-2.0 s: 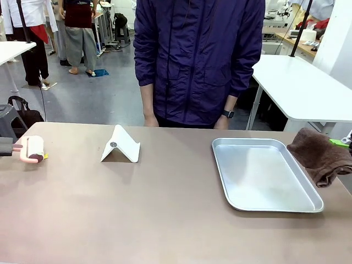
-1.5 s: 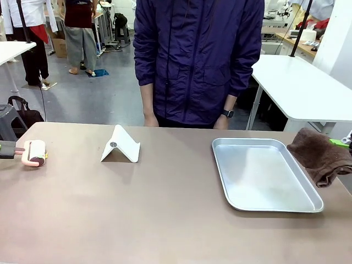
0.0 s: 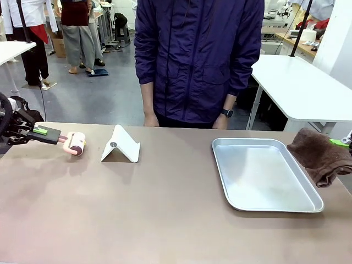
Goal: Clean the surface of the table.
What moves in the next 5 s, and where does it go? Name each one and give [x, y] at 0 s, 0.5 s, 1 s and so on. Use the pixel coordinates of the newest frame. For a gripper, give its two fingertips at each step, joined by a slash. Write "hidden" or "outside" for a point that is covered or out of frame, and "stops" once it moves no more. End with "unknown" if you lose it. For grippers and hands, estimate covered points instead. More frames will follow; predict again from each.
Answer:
pink lint roller with black handle: [59, 139] [26, 130] [16, 140] [13, 143] [13, 143] [13, 143] [15, 121] [42, 80] [70, 93] [98, 105] [122, 116]
brown towel: [321, 156] [321, 156] [321, 156] [321, 156] [321, 156] [321, 156] [305, 145] [224, 120] [214, 132] [204, 144] [195, 154]
yellow paper scrap: [84, 142] [52, 128] [35, 138] [28, 142] [28, 142] [28, 142] [35, 117] [81, 90] [104, 105] [127, 120] [146, 131]
robot's left gripper: [46, 134]/[45, 138] [1, 125]/[2, 131] outside outside outside outside outside [21, 71]/[21, 77] [94, 88]/[90, 92] [113, 107]/[108, 111] [111, 105]/[106, 109]
robot's right gripper: [328, 146]/[330, 143] [328, 146]/[330, 143] [328, 146]/[330, 143] [328, 146]/[330, 143] [328, 146]/[330, 143] [328, 146]/[330, 143] [311, 136]/[313, 133] [227, 112]/[227, 109] [192, 139]/[191, 137] [197, 147]/[196, 145] [196, 146]/[195, 144]

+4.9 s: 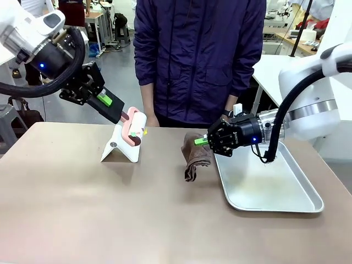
pink lint roller with black handle: [120, 116] [130, 118] [133, 116] [130, 123] [126, 130] [125, 135] [126, 137] stops
brown towel: [196, 154] [190, 155] [190, 158] [189, 158] [188, 158] [188, 159] [188, 159] [188, 160] [189, 161] [189, 162] [191, 163]
yellow paper scrap: [145, 131] [151, 131] [151, 130] [147, 136] [144, 142] [142, 147] [144, 149] stops
robot's left gripper: [111, 105]/[106, 108] [121, 105]/[116, 109] [127, 104]/[122, 107] [126, 116]/[122, 119] [120, 119]/[115, 122] [120, 125]/[115, 127] [122, 127]/[117, 130] [121, 127]/[116, 130] [123, 126]/[113, 132] [121, 127]/[108, 134] [114, 119]/[94, 131]
robot's right gripper: [196, 146]/[195, 144] [190, 148]/[189, 146] [189, 151]/[188, 149] [187, 150]/[186, 148] [187, 150]/[186, 148] [187, 151]/[186, 149] [186, 151]/[185, 149] [187, 151]/[186, 149] [190, 153]/[188, 147] [193, 159]/[185, 143] [195, 160]/[185, 143]

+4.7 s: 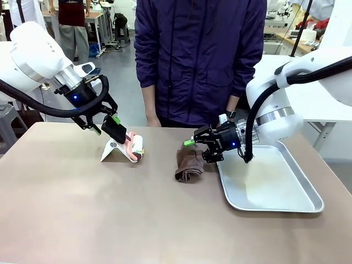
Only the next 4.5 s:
brown towel: [190, 163] [192, 163] [194, 163] [196, 163] [197, 163] [202, 164] stops
robot's left gripper: [119, 124]/[103, 134] [111, 117]/[91, 129] [105, 115]/[84, 129] [97, 116]/[78, 131] [98, 116]/[79, 131] [86, 125]/[67, 140] [53, 127]/[36, 145] [43, 128]/[36, 148] [48, 139]/[45, 157] [46, 136]/[43, 153]
robot's right gripper: [191, 158]/[185, 145] [198, 159]/[185, 142] [201, 157]/[185, 142] [201, 157]/[185, 142] [203, 158]/[186, 144] [221, 154]/[202, 143] [250, 157]/[229, 146] [289, 160]/[280, 140] [310, 159]/[317, 133] [304, 157]/[308, 132]

